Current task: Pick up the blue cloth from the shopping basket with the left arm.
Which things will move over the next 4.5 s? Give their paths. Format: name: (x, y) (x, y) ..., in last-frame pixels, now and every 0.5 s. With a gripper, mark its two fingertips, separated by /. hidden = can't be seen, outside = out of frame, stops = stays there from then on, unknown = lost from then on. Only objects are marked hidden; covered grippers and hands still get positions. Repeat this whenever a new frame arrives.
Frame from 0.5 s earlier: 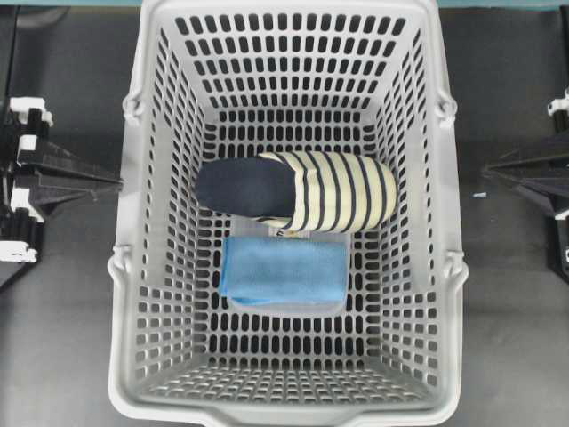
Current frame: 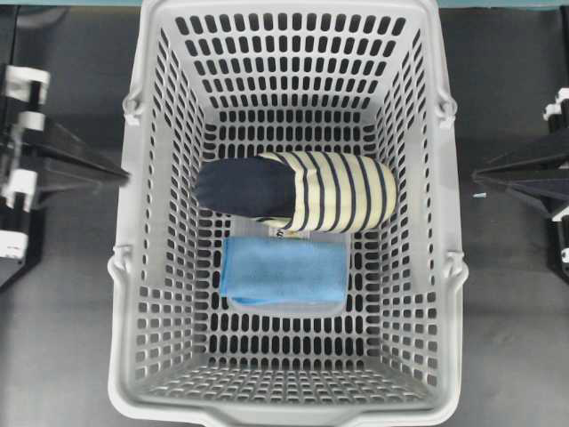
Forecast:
blue cloth: (284, 270) (284, 270) (284, 270) (284, 270) (284, 270) (284, 266) (287, 237) (287, 229) stops
robot's left gripper: (145, 166)/(144, 173) (237, 213)/(236, 220) (289, 218)/(284, 274) (314, 245)/(310, 309) (313, 261)/(311, 306) (322, 270)/(321, 282) (320, 223)/(320, 238) stops
robot's right gripper: (498, 175)/(497, 161) (497, 170)/(496, 156) (500, 192)/(497, 125) (501, 187)/(499, 121) (503, 186)/(501, 120) (508, 184)/(505, 118) stops

